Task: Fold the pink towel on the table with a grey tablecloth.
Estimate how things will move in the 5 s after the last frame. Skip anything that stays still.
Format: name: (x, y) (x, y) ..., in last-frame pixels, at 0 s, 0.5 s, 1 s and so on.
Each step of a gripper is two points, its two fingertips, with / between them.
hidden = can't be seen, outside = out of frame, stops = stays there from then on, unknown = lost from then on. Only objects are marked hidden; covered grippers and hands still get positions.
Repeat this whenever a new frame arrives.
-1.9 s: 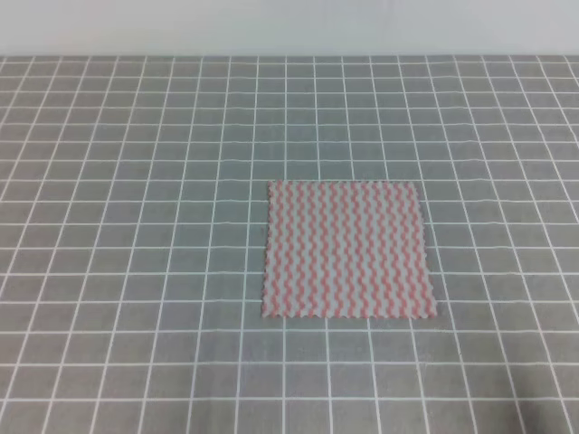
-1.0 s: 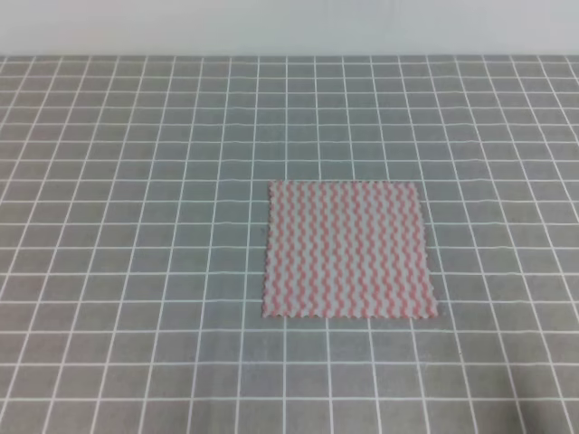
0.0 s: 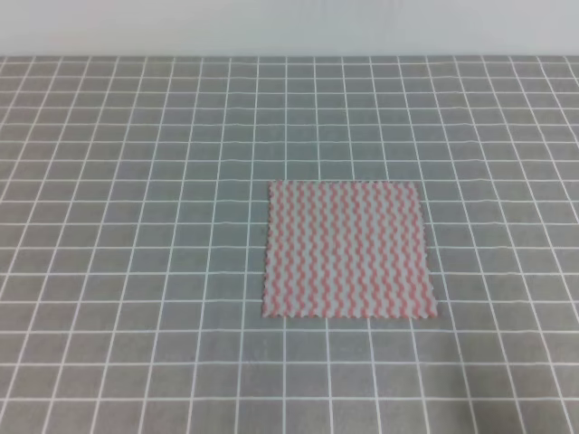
left gripper: outside outside outside outside (159, 278)/(149, 317) (233, 245)/(234, 270) (244, 245)/(250, 265) stops
right gripper: outside outside outside outside (502, 296)/(509, 314) (447, 280)/(470, 299) (414, 266)/(433, 290) (403, 272)/(422, 298) (398, 281)/(419, 310) (396, 277)/(420, 306) (395, 276)/(422, 306)

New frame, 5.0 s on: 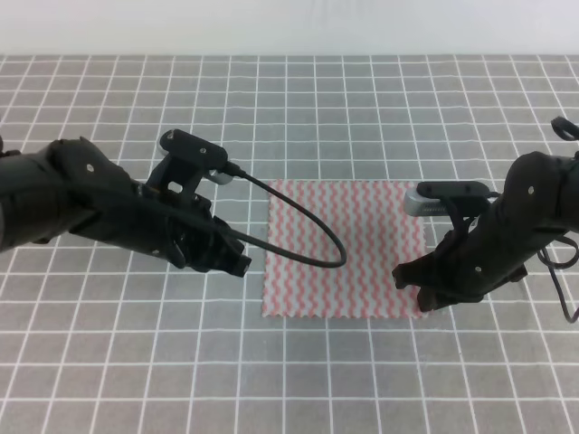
pink zigzag towel: (346, 250) (343, 247) (341, 244) (339, 241) (338, 239) (338, 237) (338, 235) (338, 233) (338, 231) stops
left gripper: (242, 248)/(248, 269) (261, 270)/(238, 296) (272, 283)/(249, 312) (283, 296)/(260, 327) (290, 305)/(268, 337) (293, 311)/(274, 343) (296, 317)/(281, 349) (295, 306)/(282, 343) (295, 289)/(287, 332) (296, 277)/(291, 324) (290, 268)/(288, 314)
right gripper: (395, 276)/(422, 306) (388, 251)/(413, 278) (386, 242)/(411, 268) (384, 233)/(409, 257) (383, 225)/(407, 248) (382, 216)/(406, 239) (380, 208)/(405, 230) stops

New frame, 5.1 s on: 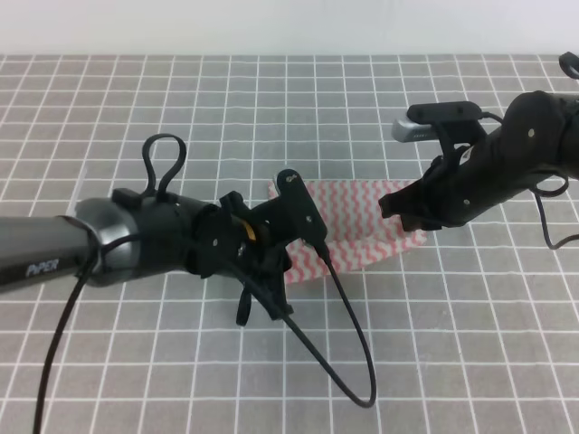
pink zigzag towel: (340, 227) (341, 226) (341, 225) (342, 223) (344, 222) (345, 220) (345, 217) (345, 215) (345, 212) stops
left gripper: (289, 266)/(288, 312) (291, 258)/(291, 305) (292, 254)/(292, 301) (286, 244)/(288, 293) (298, 230)/(296, 276) (293, 222)/(290, 269) (298, 211)/(298, 254) (289, 203)/(291, 248) (289, 190)/(293, 233) (286, 185)/(289, 229) (287, 185)/(291, 228)
right gripper: (381, 205)/(405, 226) (381, 203)/(405, 224) (380, 201)/(404, 221) (384, 208)/(410, 228) (390, 212)/(419, 231) (393, 205)/(423, 222) (387, 202)/(418, 216) (386, 196)/(416, 212) (385, 191)/(417, 206) (383, 190)/(417, 206) (389, 184)/(421, 199)

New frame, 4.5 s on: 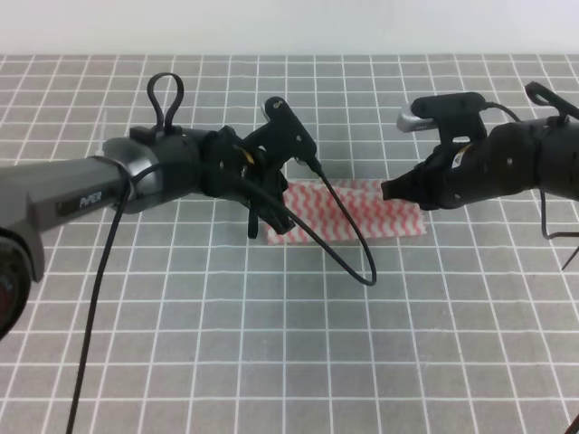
left gripper: (286, 185)/(289, 229) (287, 185)/(291, 228) (288, 184)/(292, 227) (288, 184)/(292, 227) (286, 185)/(290, 228) (286, 183)/(291, 226) (285, 182)/(291, 224) (280, 182)/(287, 223) (280, 183)/(287, 223) (273, 177)/(271, 210) (272, 137)/(279, 170)
right gripper: (383, 190)/(417, 206) (389, 184)/(421, 199) (394, 178)/(425, 193) (394, 182)/(425, 196) (393, 178)/(424, 193) (393, 177)/(424, 193) (392, 178)/(424, 193) (391, 180)/(422, 194) (391, 179)/(419, 195) (392, 181)/(418, 198) (395, 146)/(411, 165)

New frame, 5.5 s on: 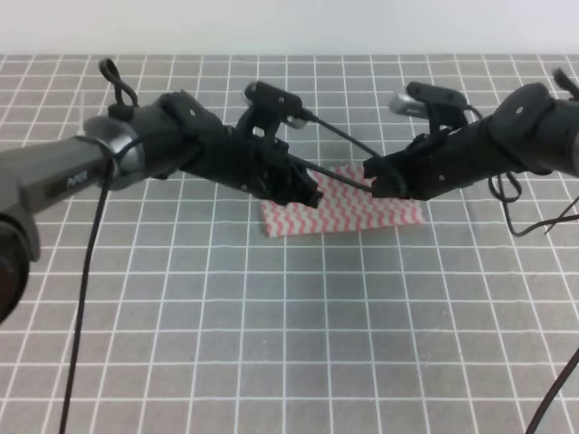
left gripper: (314, 184)/(318, 200) (314, 215)/(317, 229) (310, 187)/(313, 203) (301, 184)/(307, 204) (301, 191)/(307, 210) stops
right gripper: (365, 168)/(375, 191) (362, 191)/(371, 216) (372, 173)/(383, 195) (404, 158)/(416, 184) (400, 171)/(407, 197) (399, 170)/(407, 195) (398, 176)/(407, 202) (393, 178)/(401, 206) (392, 173)/(404, 200) (393, 170)/(401, 197) (393, 172)/(403, 203)

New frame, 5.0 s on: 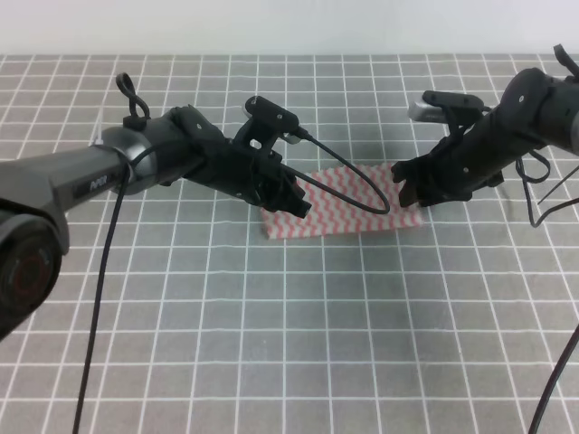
pink zigzag towel: (339, 201) (339, 201) (335, 198) (318, 200) (304, 201) (300, 205) stops
left gripper: (302, 193)/(307, 212) (302, 193)/(307, 212) (302, 193)/(307, 212) (299, 153)/(299, 169) (280, 127)/(274, 142) (275, 125)/(267, 140) (274, 126)/(266, 141) (274, 126)/(266, 141) (287, 152)/(279, 165) (297, 188)/(288, 197) (283, 222)/(273, 233)
right gripper: (393, 172)/(403, 203) (391, 175)/(406, 206) (383, 146)/(392, 175) (350, 138)/(353, 169) (307, 145)/(311, 174) (277, 167)/(282, 195) (267, 170)/(260, 201) (263, 181)/(255, 217) (288, 182)/(289, 214) (318, 166)/(329, 194) (336, 110)/(344, 137)

